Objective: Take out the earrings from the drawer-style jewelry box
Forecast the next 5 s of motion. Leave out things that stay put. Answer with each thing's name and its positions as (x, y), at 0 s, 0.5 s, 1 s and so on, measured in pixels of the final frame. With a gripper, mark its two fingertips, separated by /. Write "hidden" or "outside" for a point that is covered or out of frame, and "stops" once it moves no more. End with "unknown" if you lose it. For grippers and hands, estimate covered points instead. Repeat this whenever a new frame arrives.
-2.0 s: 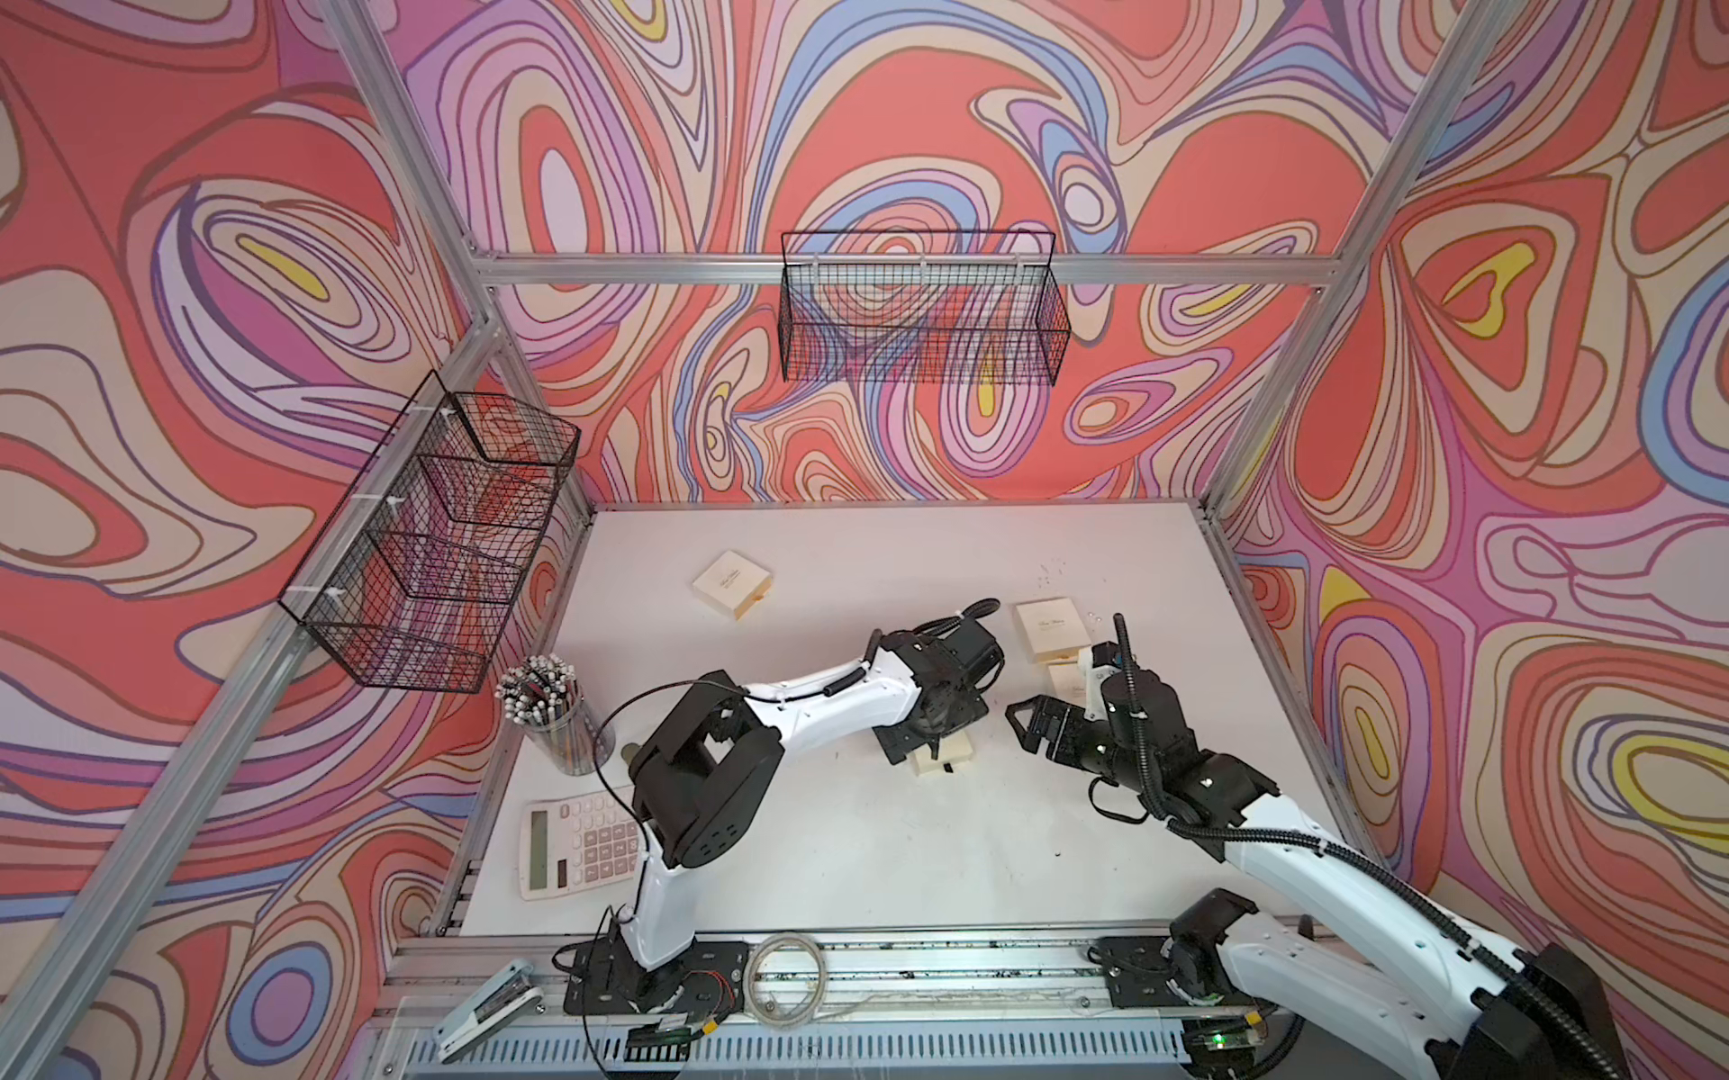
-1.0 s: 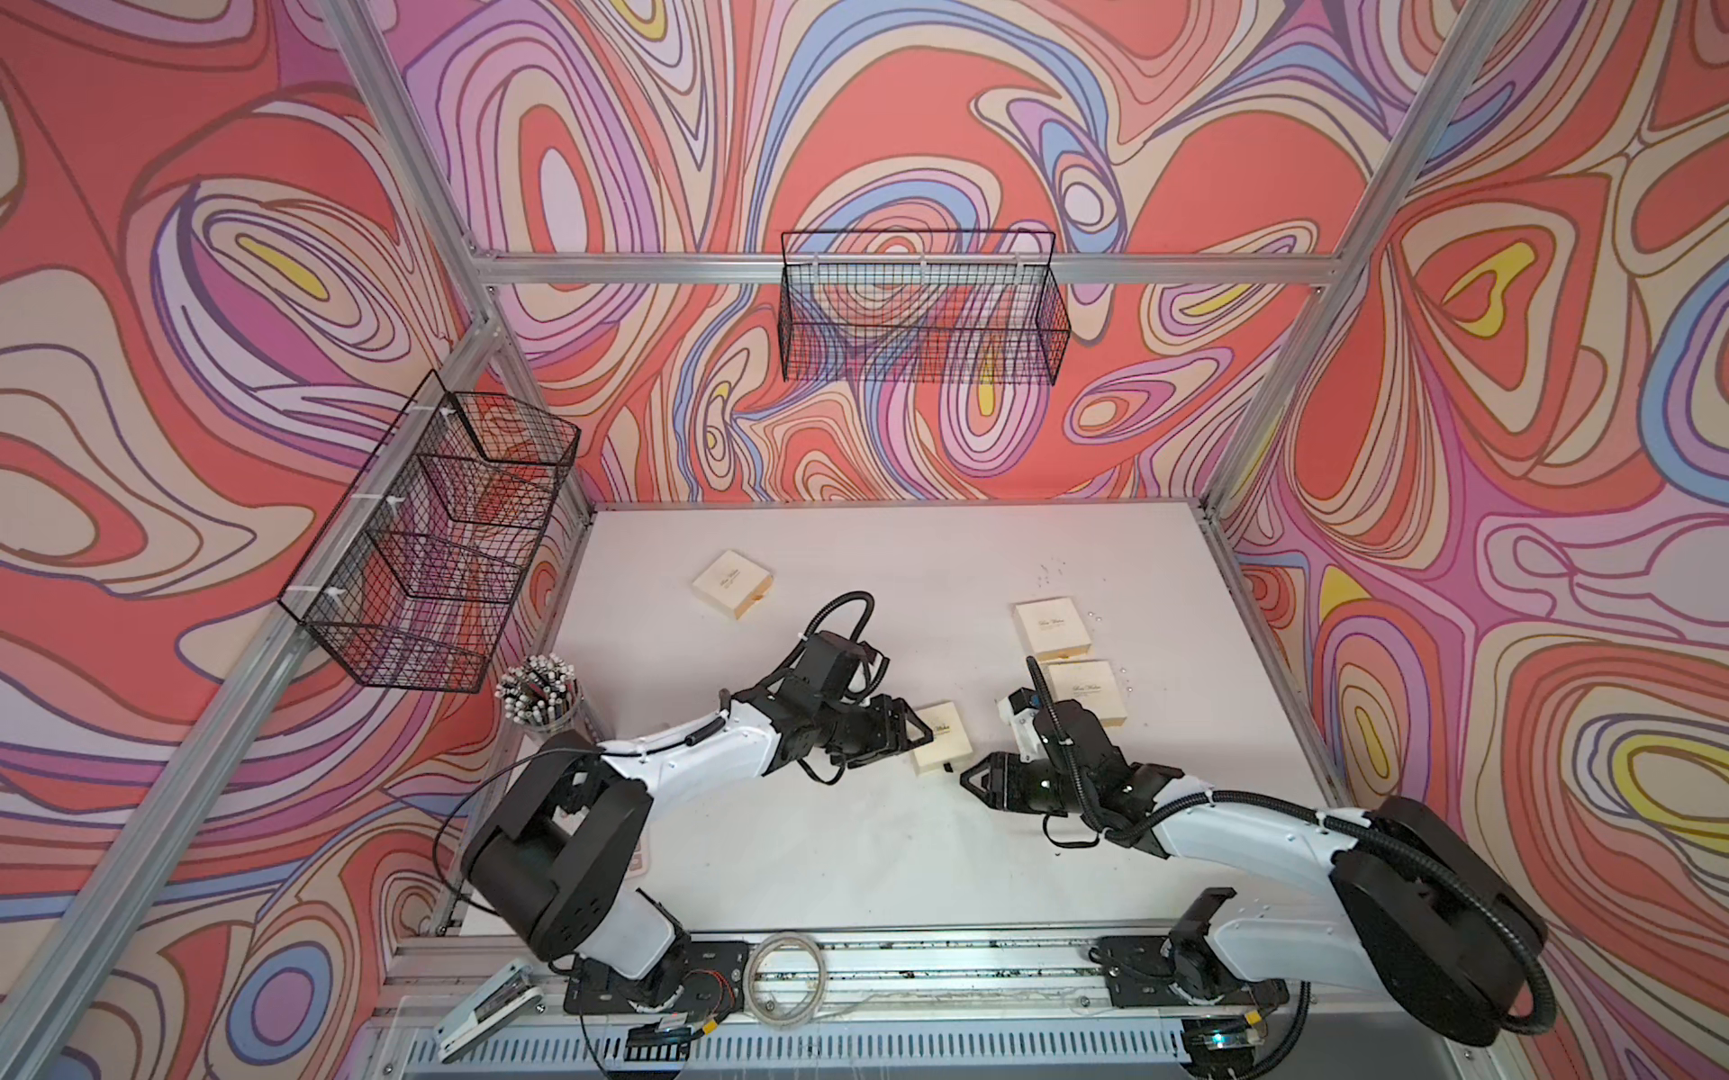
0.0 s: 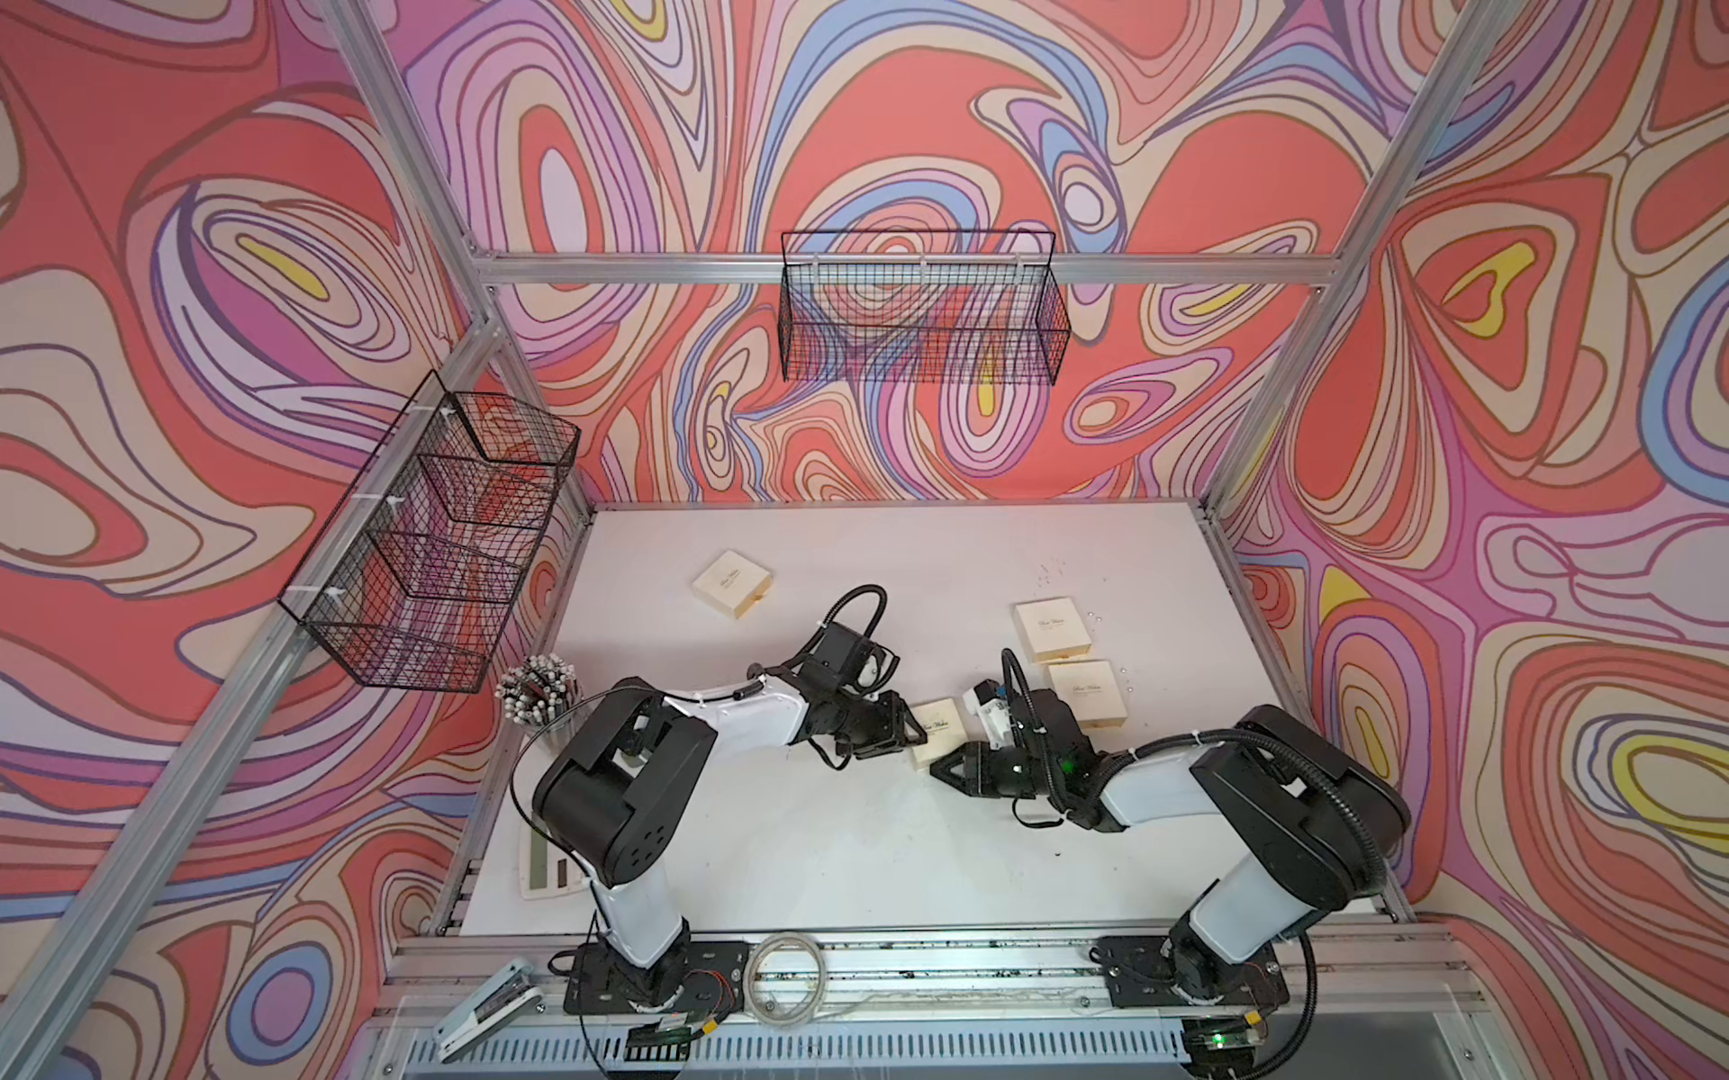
left gripper: (916, 721)/(927, 737) (918, 715)/(929, 732) (918, 713)/(929, 729) (918, 713)/(929, 729) (918, 710)/(929, 726) (918, 710)/(929, 726) (921, 710)/(932, 726) (921, 710)/(932, 726) (916, 707)/(927, 724) (916, 693)/(923, 709) (901, 680)/(905, 694)
right gripper: (929, 767)/(940, 778) (937, 759)/(943, 767) (935, 759)/(940, 767) (940, 761)/(946, 769) (948, 769)/(954, 778) (954, 783)/(959, 791) (961, 790)/(966, 798) (957, 791)/(963, 799) (962, 780)/(973, 791) (964, 734)/(989, 765) (967, 706)/(991, 741)

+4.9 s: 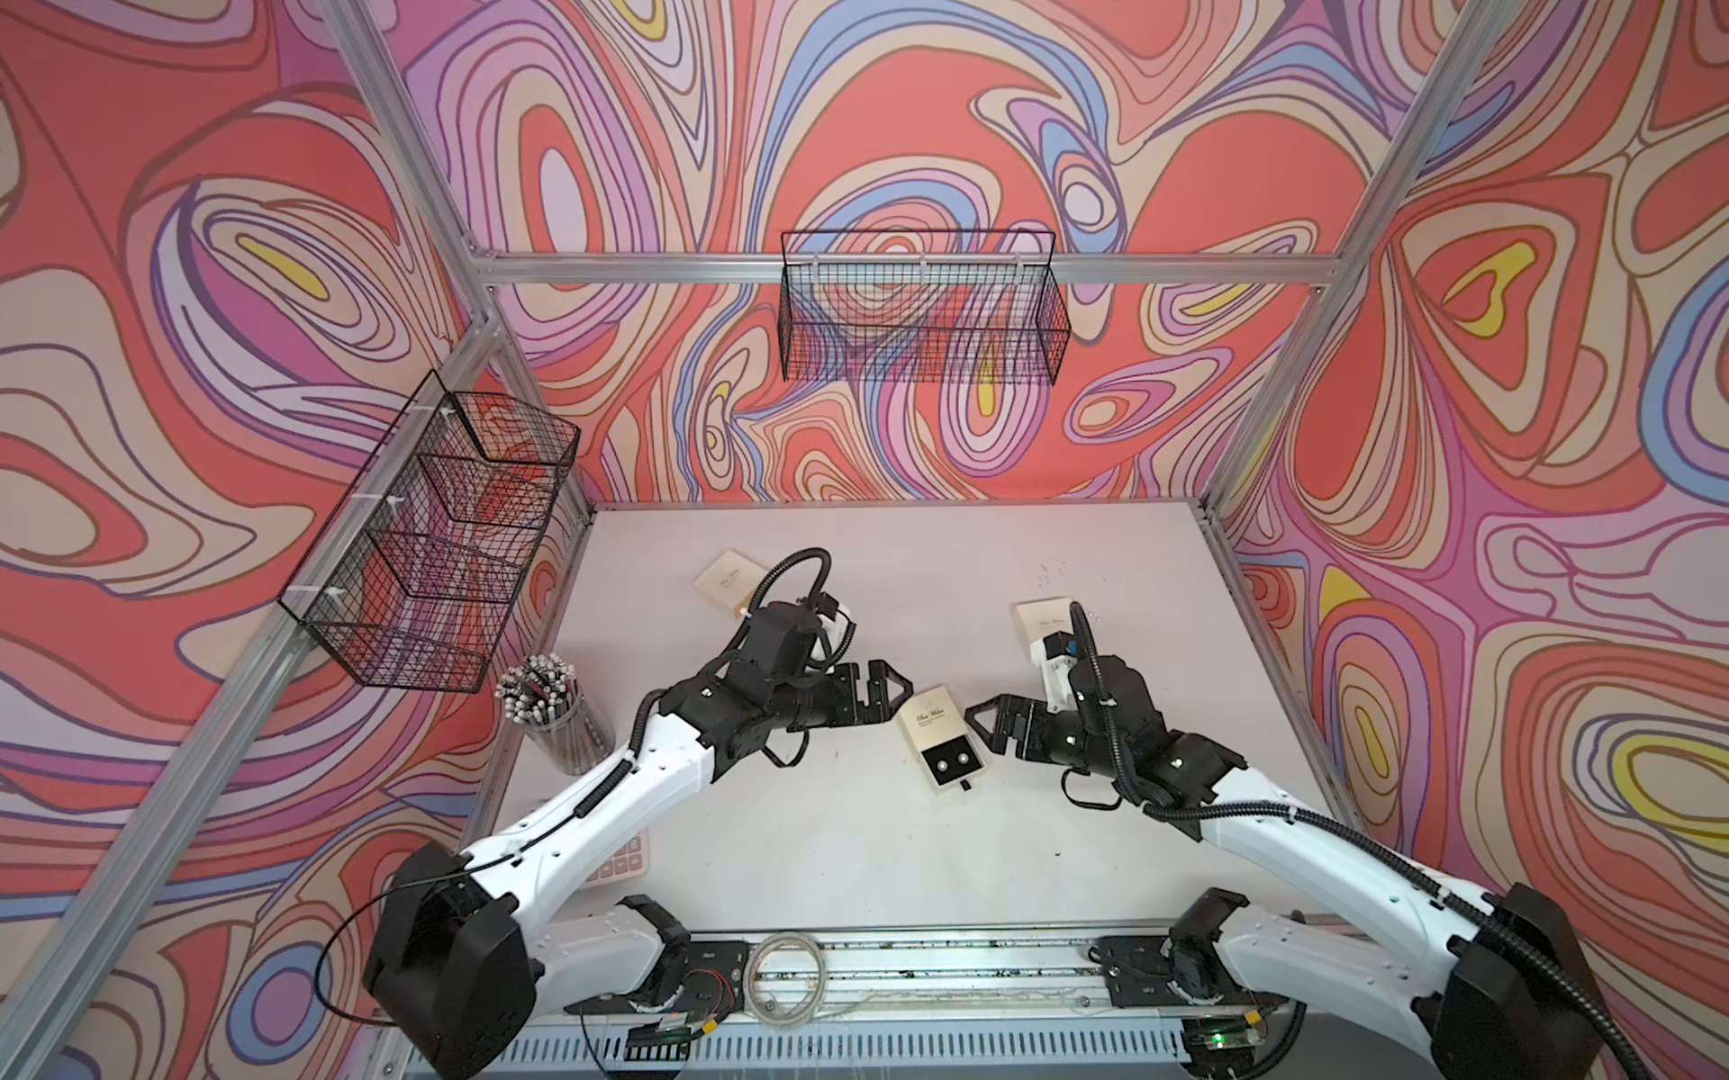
left gripper: (905, 680)/(910, 694) (883, 678)/(883, 694) (881, 707)/(881, 719) (886, 720)/(886, 729) (889, 716)/(889, 724) (889, 712)/(889, 720) stops
right gripper: (964, 713)/(991, 748) (975, 678)/(991, 715) (958, 705)/(968, 742) (953, 733)/(961, 765) (954, 748)/(962, 771) (954, 753)/(959, 764) (954, 753)/(960, 764) (960, 750)/(965, 761) (976, 745)/(982, 756) (1015, 740)/(1020, 751) (1076, 740)/(1082, 751)

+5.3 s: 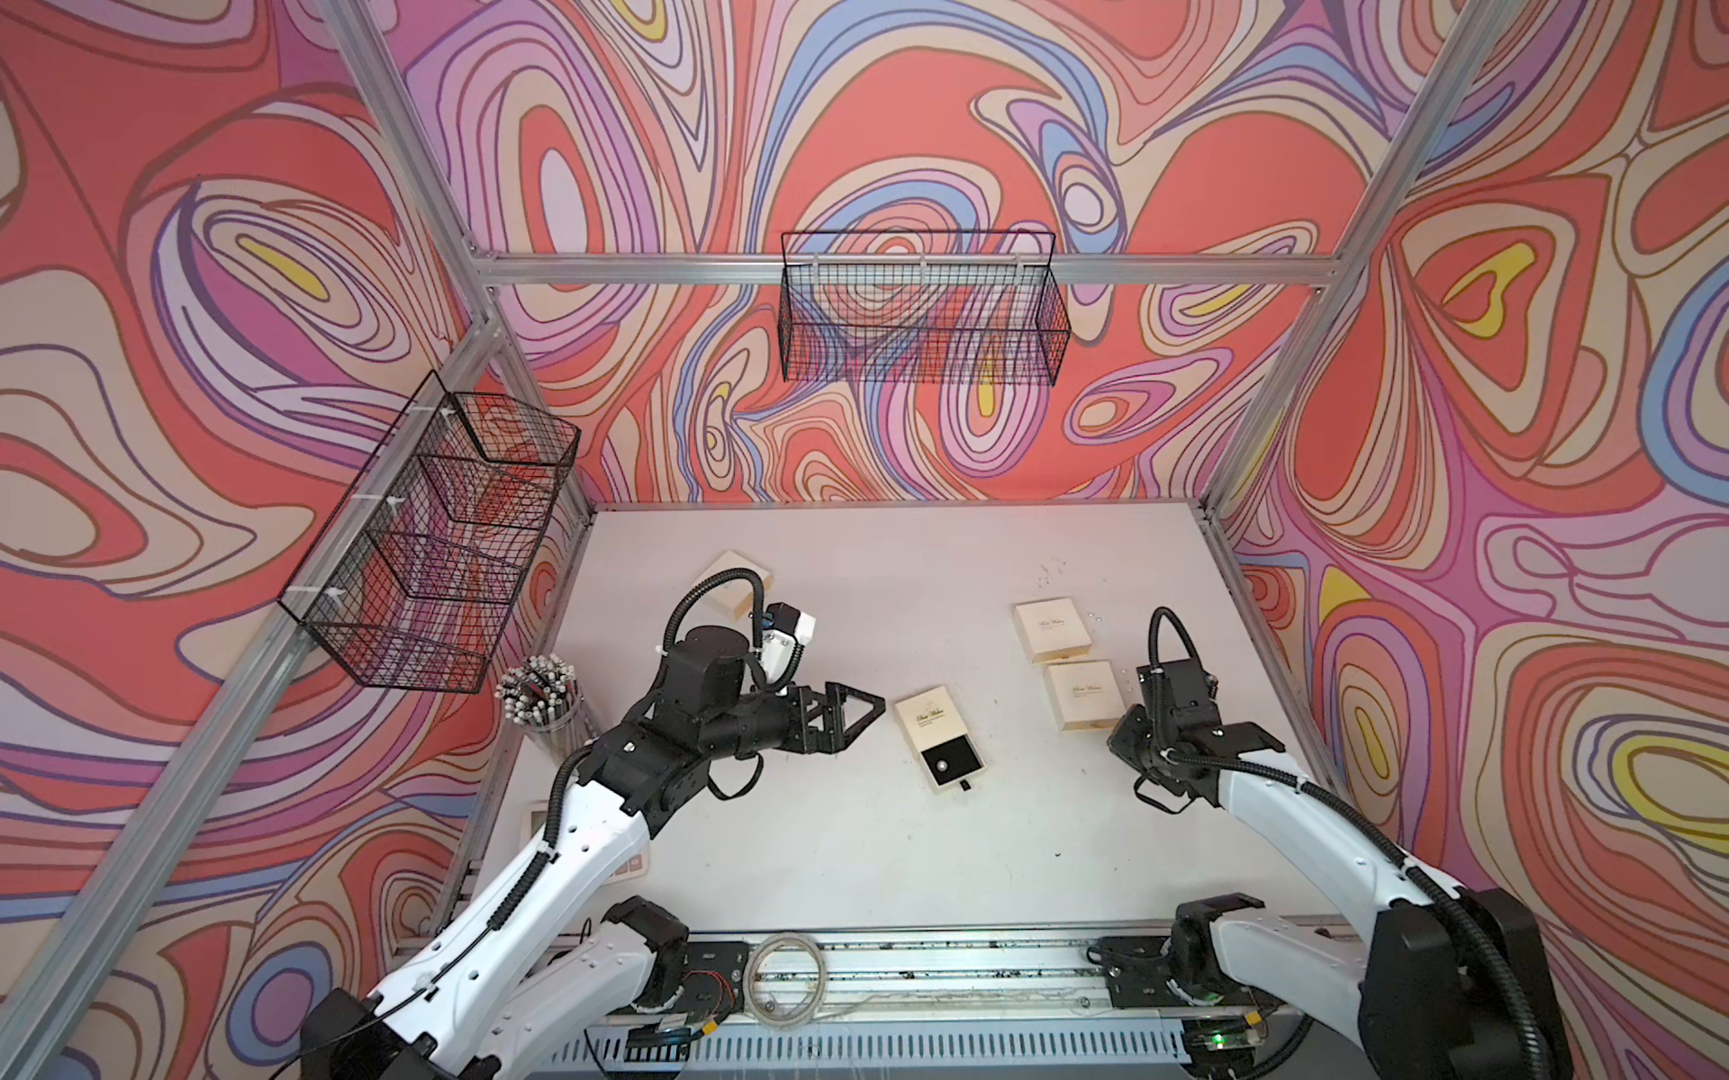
left gripper: (886, 702)/(886, 710) (886, 702)/(886, 710) (886, 702)/(886, 710) (886, 702)/(886, 710) (886, 702)/(886, 710) (886, 702)/(886, 710) (886, 702)/(886, 710) (886, 726)/(886, 736) (881, 754)/(881, 763) stops
right gripper: (1113, 740)/(1118, 751) (1132, 740)/(1137, 751) (1134, 738)/(1139, 749) (1133, 736)/(1140, 749) (1132, 734)/(1140, 751) (1132, 734)/(1140, 751) (1135, 722)/(1145, 740) (1074, 697)/(1086, 723) (985, 716)/(994, 746) (945, 741)/(954, 768) (929, 753)/(940, 775)

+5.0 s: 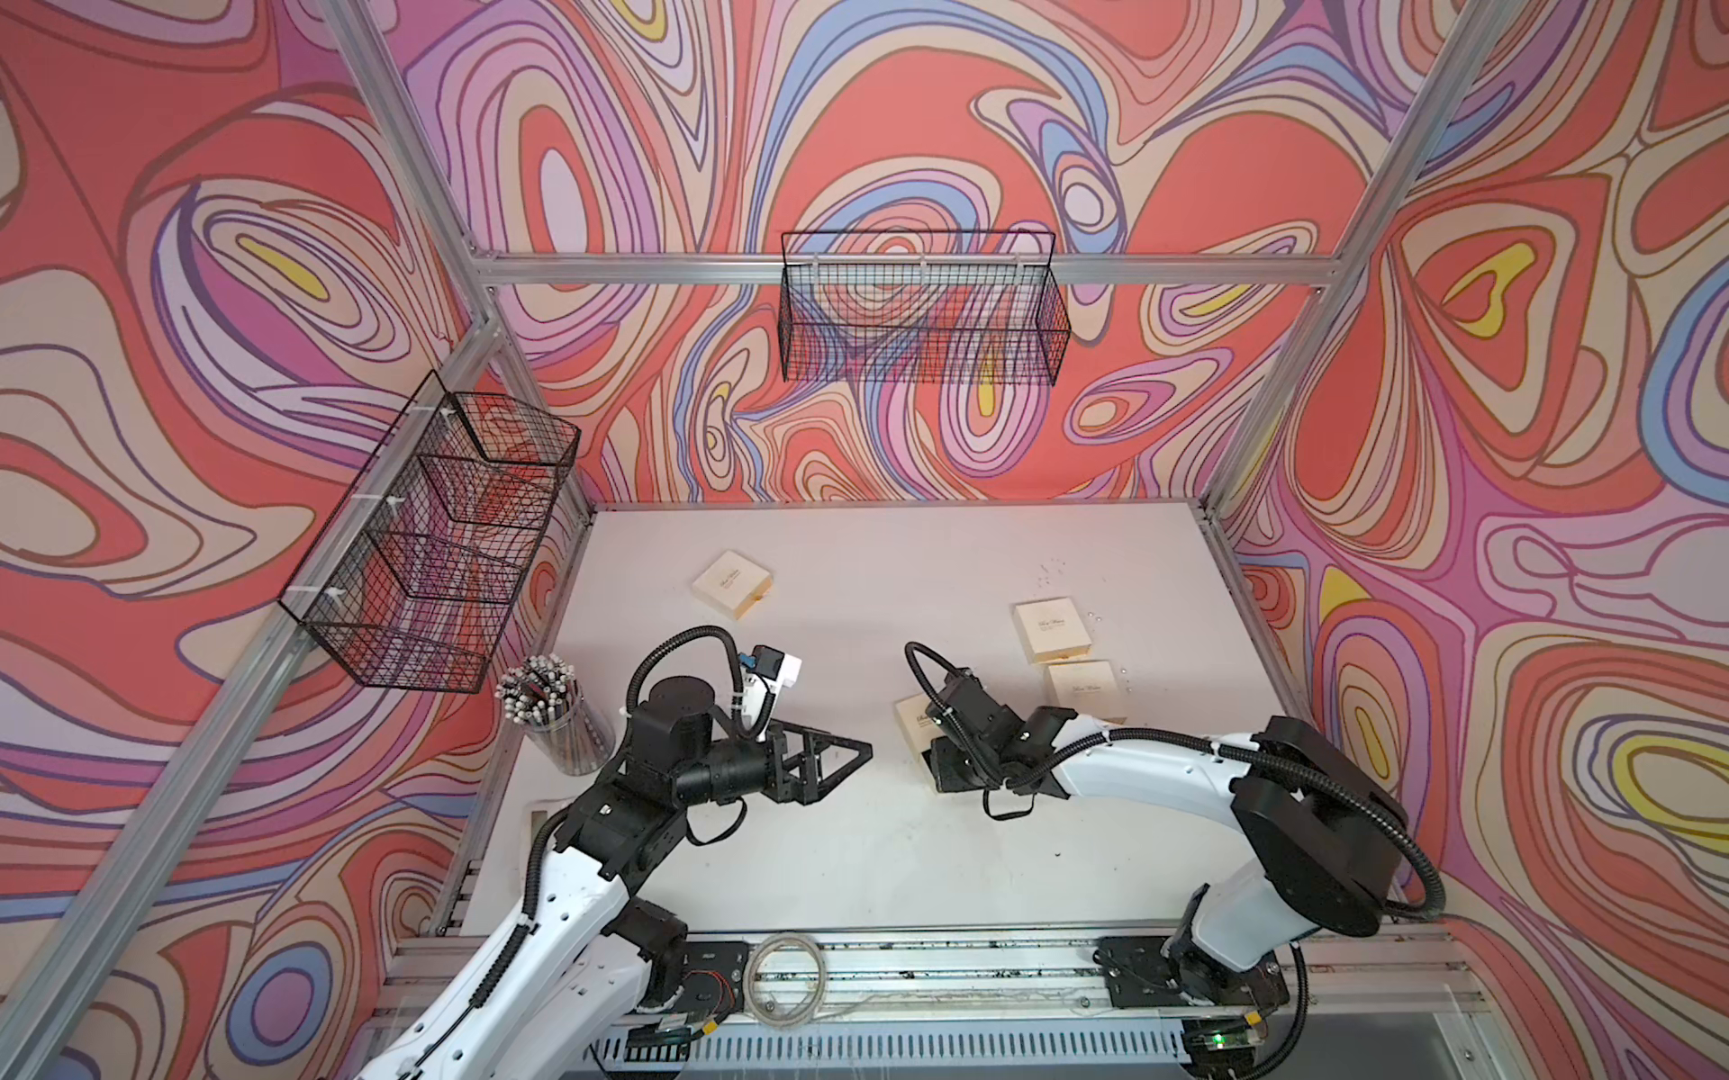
right gripper: (929, 753)/(940, 775) (927, 755)/(936, 771) (925, 755)/(933, 768) (936, 751)/(943, 765) (990, 748)/(996, 760) (1071, 746)/(1077, 757) (1113, 745)/(1120, 756) (1141, 745)/(1149, 756) stops

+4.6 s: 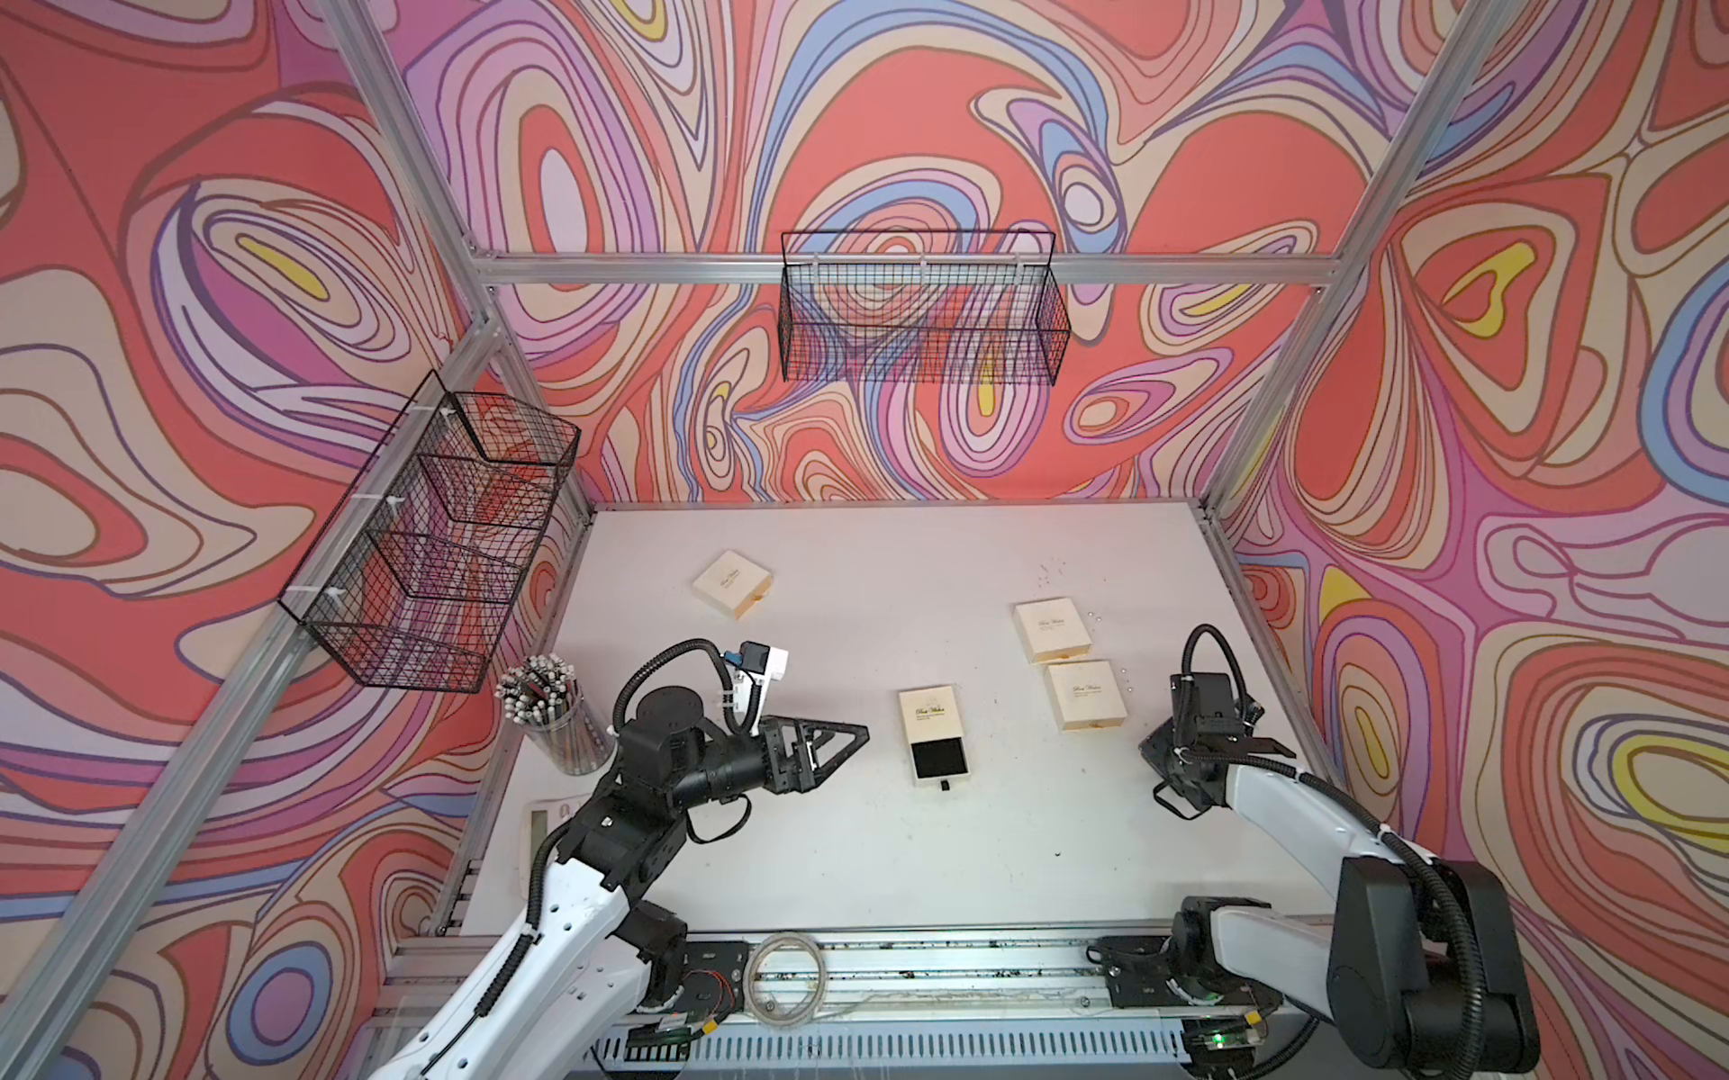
left gripper: (867, 729)/(867, 737) (867, 729)/(867, 737) (867, 729)/(867, 737) (867, 727)/(867, 736) (867, 726)/(867, 734) (867, 725)/(867, 733) (867, 724)/(867, 732) (880, 735)/(880, 743) (894, 777)/(892, 785) (912, 799)/(909, 807) (934, 793)/(932, 802)
right gripper: (1145, 748)/(1154, 759) (1145, 745)/(1154, 756) (1143, 742)/(1154, 759) (1143, 742)/(1154, 759) (1143, 742)/(1154, 759) (1144, 741)/(1155, 757) (1145, 732)/(1156, 750) (1082, 705)/(1088, 726) (985, 673)/(988, 693) (932, 660)/(935, 679) (908, 660)/(912, 679)

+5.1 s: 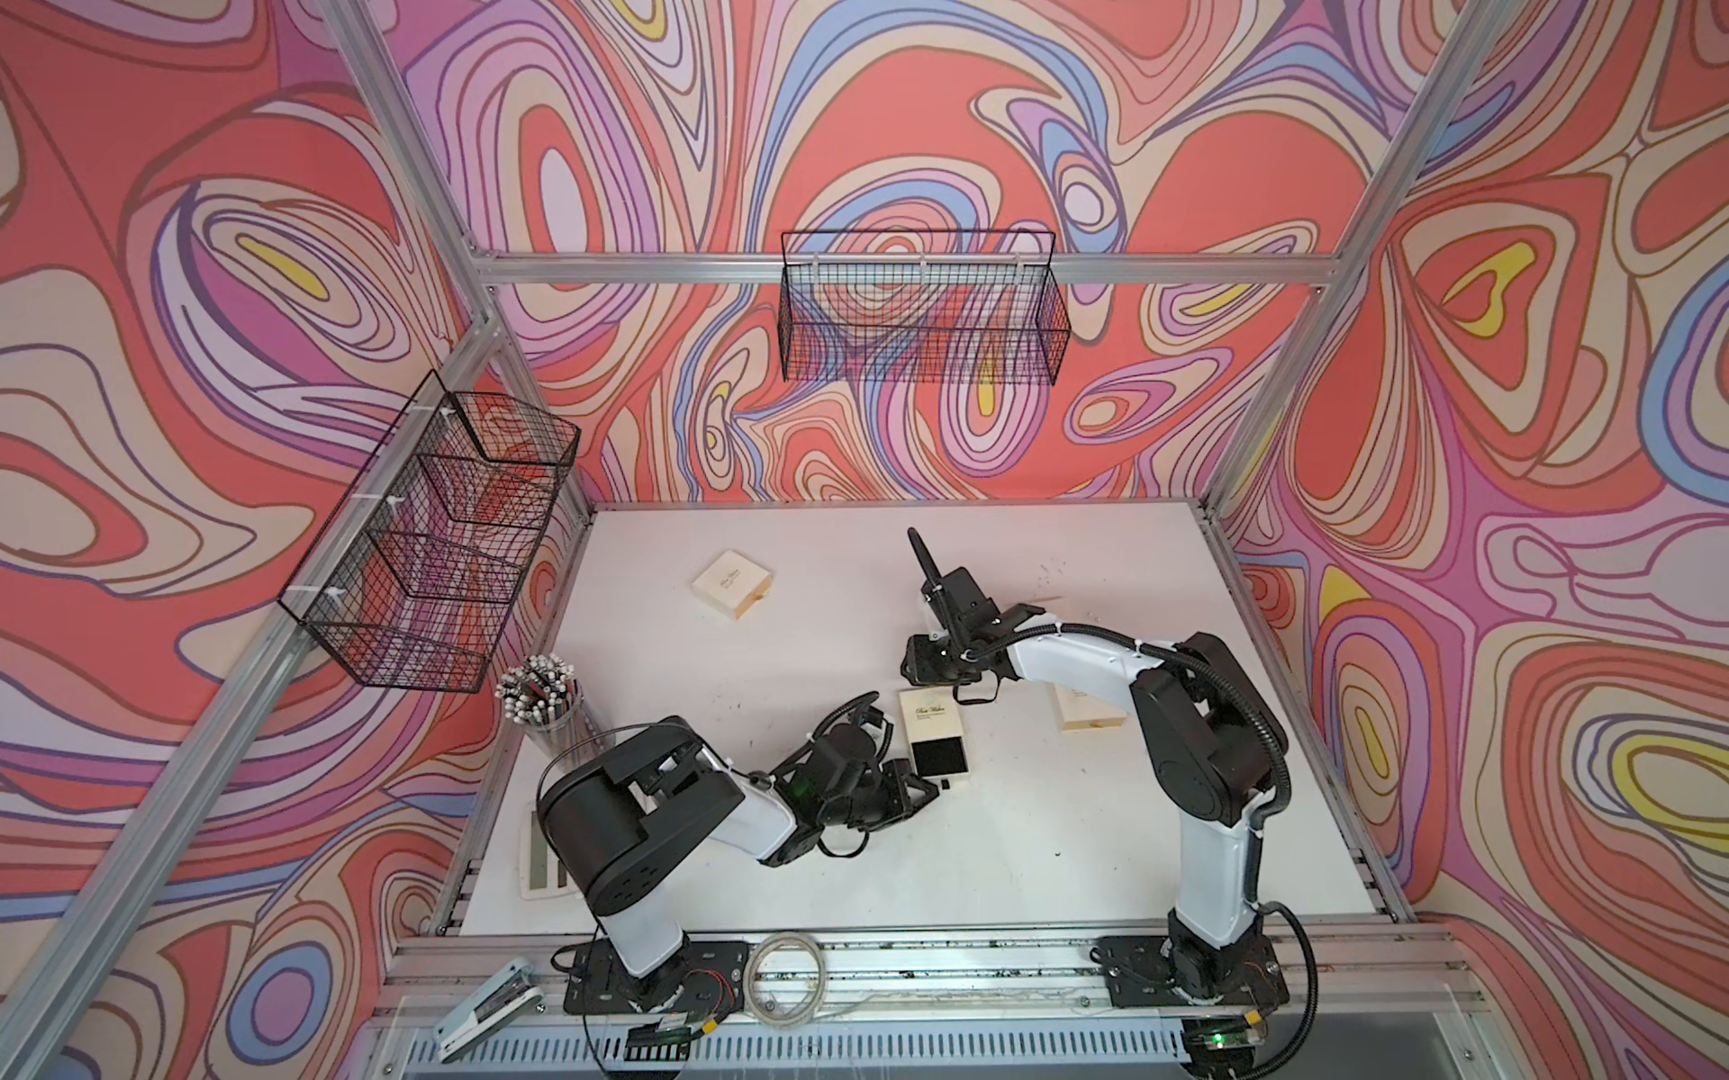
cream drawer-style jewelry box: (935, 732) (937, 721) (940, 719) (940, 718) (940, 718) (940, 718) (941, 721) (942, 726) (960, 740) (1029, 775) (1068, 784)
left gripper: (937, 786)/(935, 794) (946, 767)/(943, 775) (950, 753)/(947, 764) (949, 749)/(946, 759) (943, 757)/(938, 768) (886, 748)/(881, 764) (862, 744)/(860, 760) (859, 749)/(856, 765) (858, 753)/(855, 769) (870, 755)/(869, 769) (888, 761)/(888, 773)
right gripper: (905, 661)/(910, 680) (905, 664)/(910, 683) (914, 673)/(919, 694) (916, 673)/(921, 695) (919, 645)/(919, 672) (927, 653)/(916, 683) (913, 684)/(905, 713) (916, 702)/(910, 730) (935, 724)/(930, 753) (1001, 760)/(998, 792) (1033, 765)/(1028, 797)

